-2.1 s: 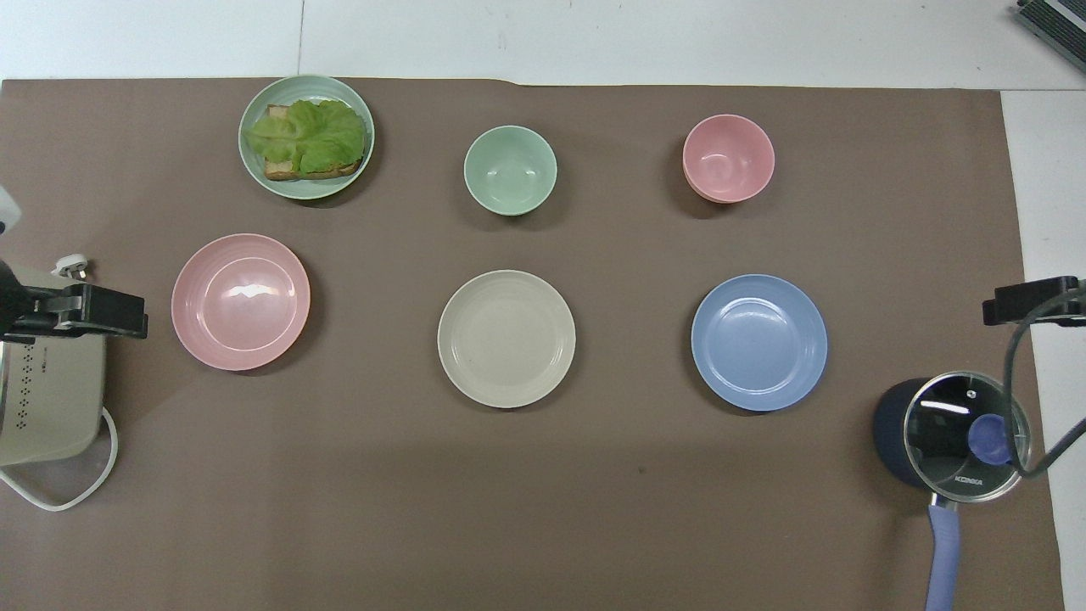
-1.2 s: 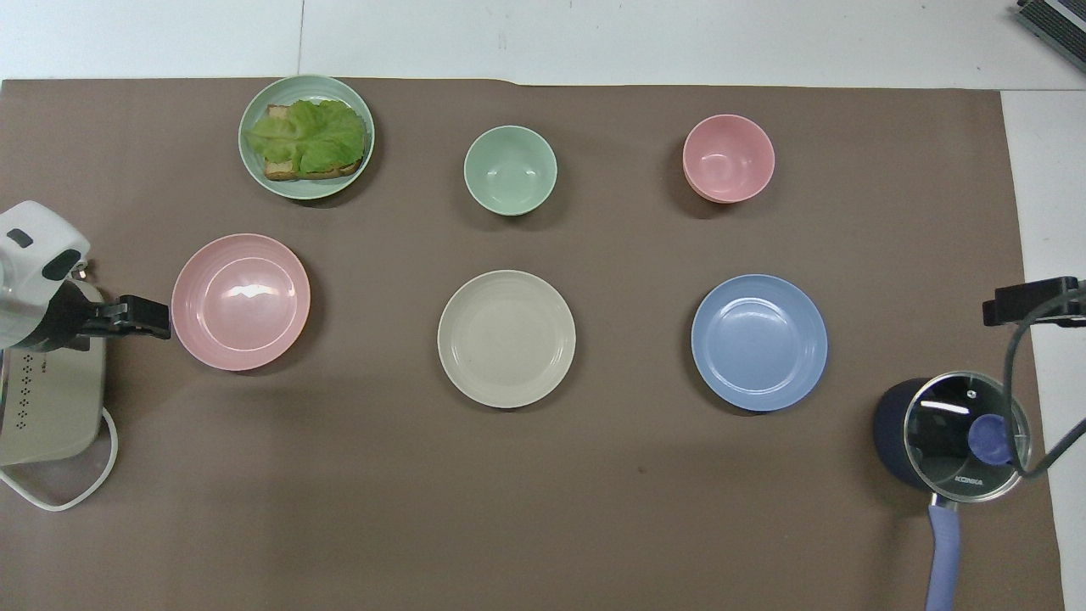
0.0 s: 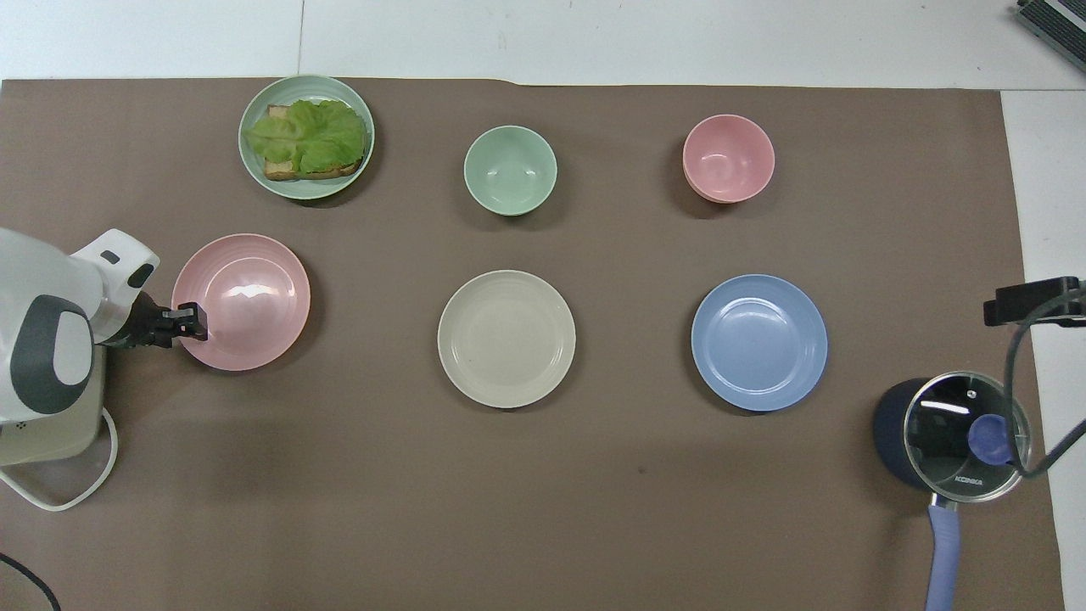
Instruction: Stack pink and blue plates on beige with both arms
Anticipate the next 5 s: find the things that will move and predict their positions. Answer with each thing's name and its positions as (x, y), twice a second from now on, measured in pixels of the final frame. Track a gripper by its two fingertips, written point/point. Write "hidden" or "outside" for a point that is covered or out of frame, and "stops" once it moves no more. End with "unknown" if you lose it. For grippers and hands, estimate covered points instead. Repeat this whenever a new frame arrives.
pink plate: (241, 302) (257, 324) (318, 304) (452, 319) (496, 331) (503, 337) stops
robot's left gripper: (208, 329)/(172, 337) (195, 338)/(189, 339) (250, 320)/(247, 322) (387, 340)/(384, 341) (438, 353)/(435, 354) (462, 343)/(423, 359) (382, 312)/(316, 334) (154, 303)/(64, 310) (116, 299)/(16, 304) stops
robot's right gripper: outside/(993, 313) outside/(993, 313) outside/(993, 313) outside/(993, 313) outside/(993, 313) outside/(993, 313) outside/(996, 313) (1029, 297)/(939, 298) (913, 293)/(844, 298) (865, 315)/(808, 323) (852, 335)/(800, 342)

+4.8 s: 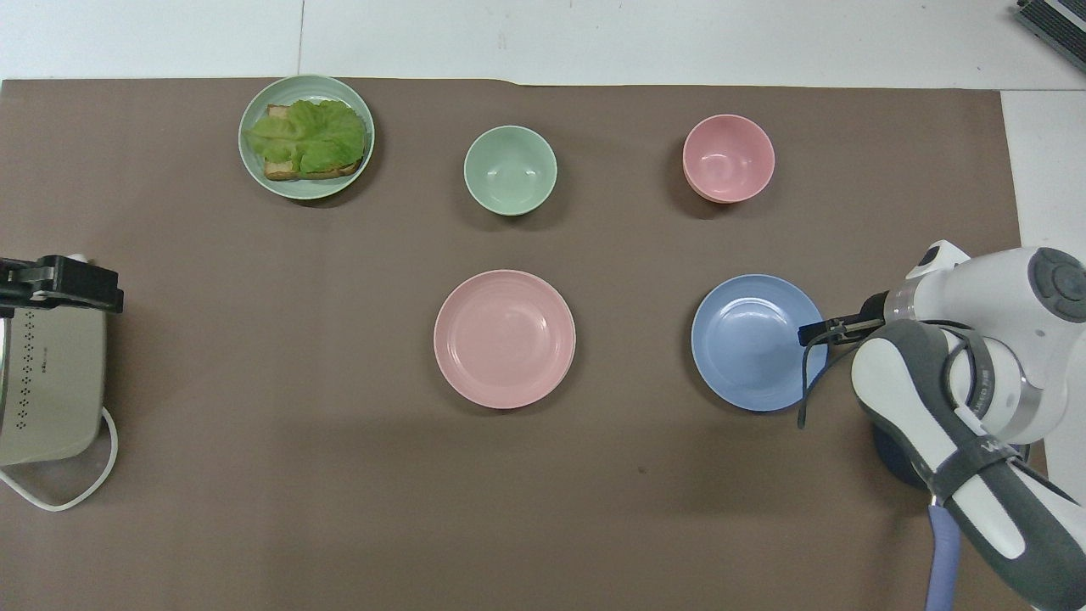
blue plate: (758, 343) (759, 343) (762, 346) (772, 339) (665, 317) (554, 320) (490, 324) (495, 332) (505, 337) stops
robot's right gripper: (857, 329)/(802, 336) (832, 341)/(808, 344) (828, 335)/(826, 335) (858, 326)/(855, 326) (741, 317)/(737, 317) (601, 321)/(598, 321) (561, 336)/(558, 336) (564, 343)/(561, 343) (588, 341)/(564, 338) (663, 282)/(598, 276) (769, 259)/(695, 254)

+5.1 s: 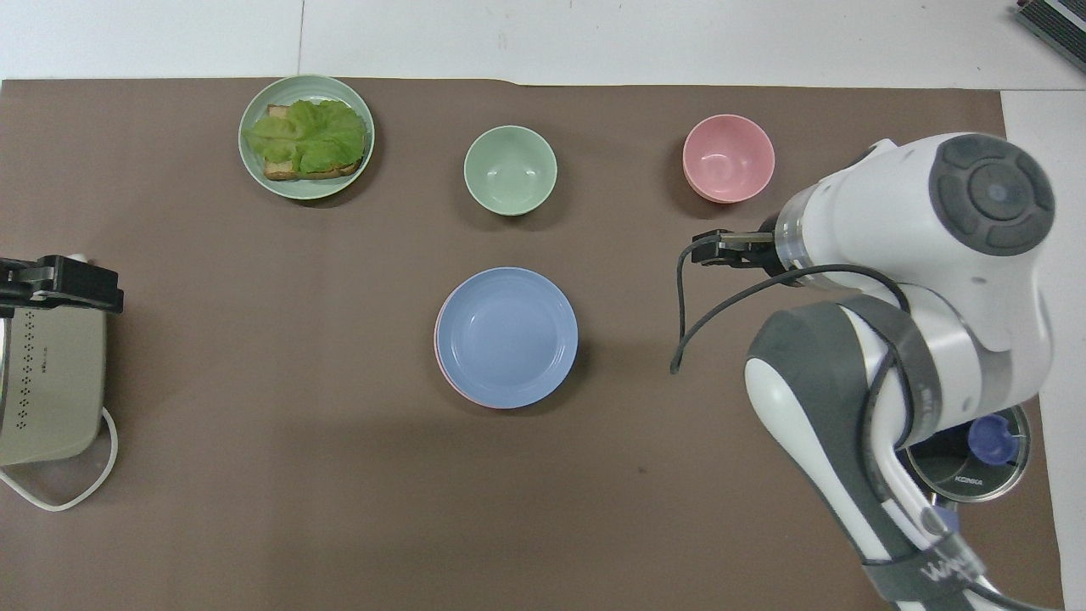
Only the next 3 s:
robot's right gripper: (779, 261)/(705, 256) (906, 293)/(826, 288) (1001, 321)/(920, 314) (1058, 310)/(968, 302) outside/(1004, 298) (1071, 316)/(974, 313) (1075, 316)/(976, 314)

